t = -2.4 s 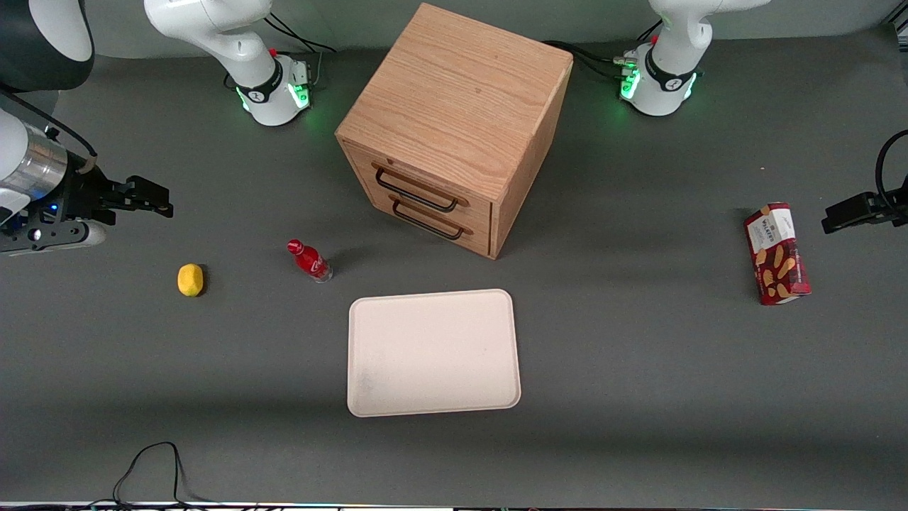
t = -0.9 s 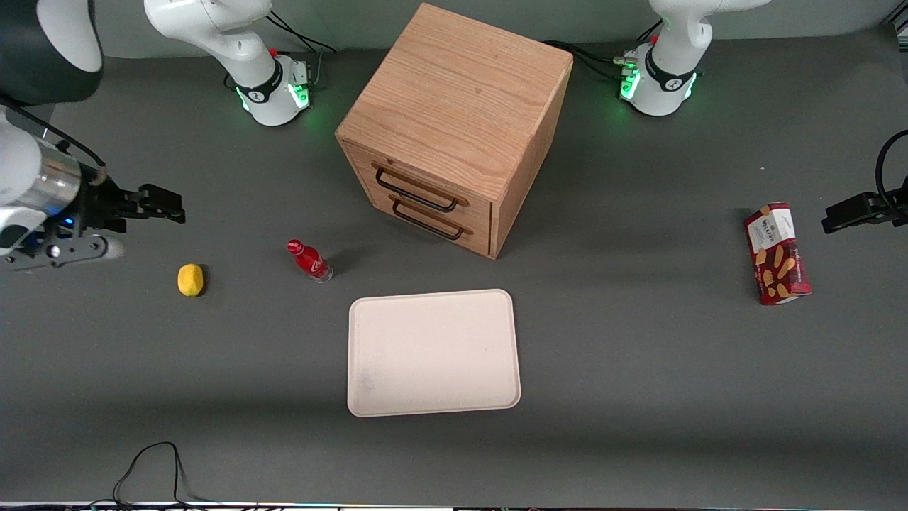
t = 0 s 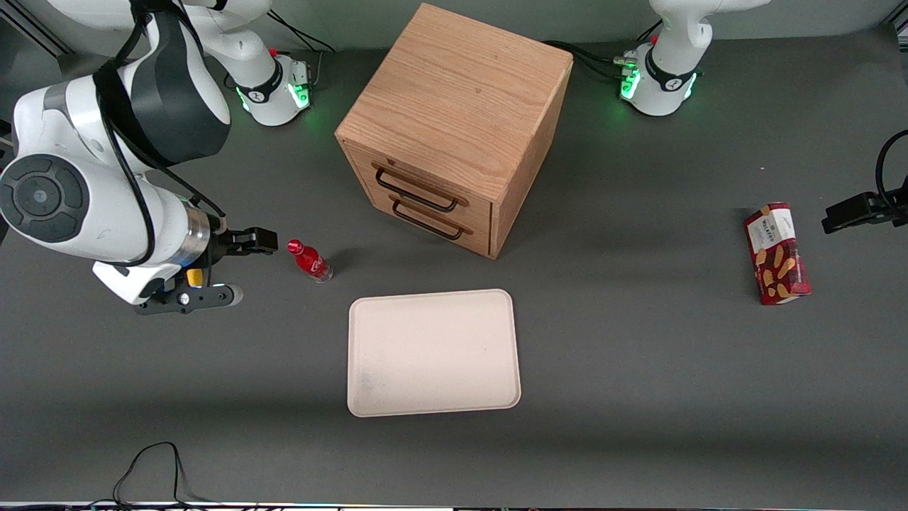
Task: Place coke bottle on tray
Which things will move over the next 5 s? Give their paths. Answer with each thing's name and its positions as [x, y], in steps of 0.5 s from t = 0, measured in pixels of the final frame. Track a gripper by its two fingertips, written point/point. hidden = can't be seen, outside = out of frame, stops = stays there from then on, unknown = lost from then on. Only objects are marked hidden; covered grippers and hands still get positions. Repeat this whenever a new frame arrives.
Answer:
red coke bottle: [309, 261] [309, 261] [309, 261] [309, 261] [309, 261] [309, 261] [309, 261] [309, 261] [309, 261] [306, 260] [277, 245]
gripper: [216, 255]/[269, 249] [223, 232]/[274, 226] [239, 211]/[288, 205] [241, 213]/[289, 208] [258, 237]/[303, 233] [272, 251]/[314, 248] [278, 255]/[318, 251] [279, 254]/[317, 249] [292, 251]/[305, 249] [291, 250]/[305, 248] [253, 232]/[268, 230]

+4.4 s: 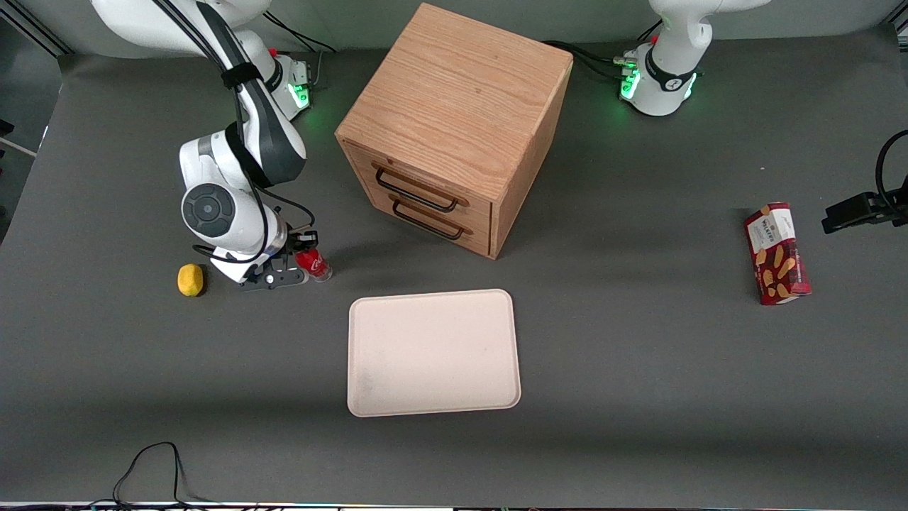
red coke bottle: [309, 261] [281, 247] [233, 240] [227, 256] [270, 294] [319, 334] [351, 364] [357, 368] [361, 372] stops
gripper: [291, 251]/[305, 249] [260, 234]/[275, 232] [197, 220]/[215, 219] [185, 244]/[204, 243] [233, 280]/[250, 279] [308, 327]/[324, 325] [330, 353]/[345, 351] [340, 359]/[354, 358] [340, 360]/[354, 359] [328, 367]/[369, 362] [326, 367]/[370, 362]

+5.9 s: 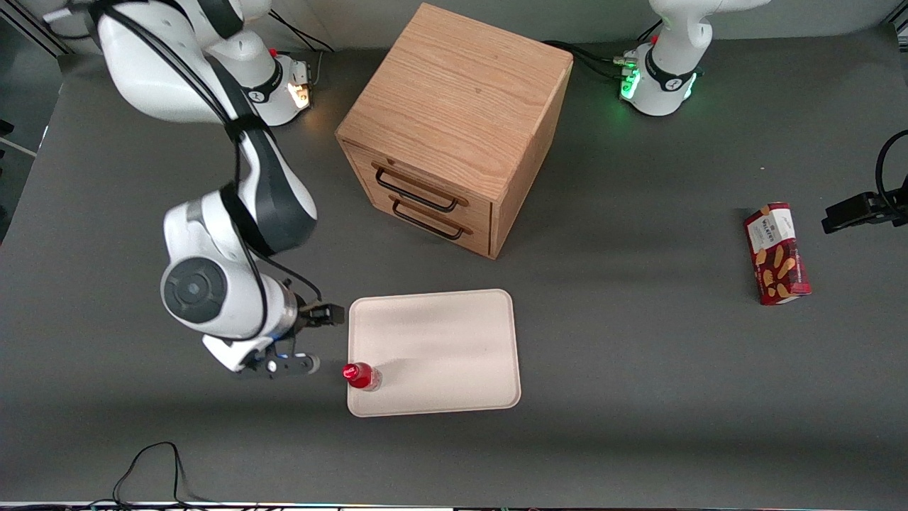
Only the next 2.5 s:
gripper: [287, 323]/[333, 319] [233, 268]/[282, 262] [182, 221]/[232, 215] [162, 208]/[211, 202] [124, 210]/[174, 206] [142, 213]/[193, 206]

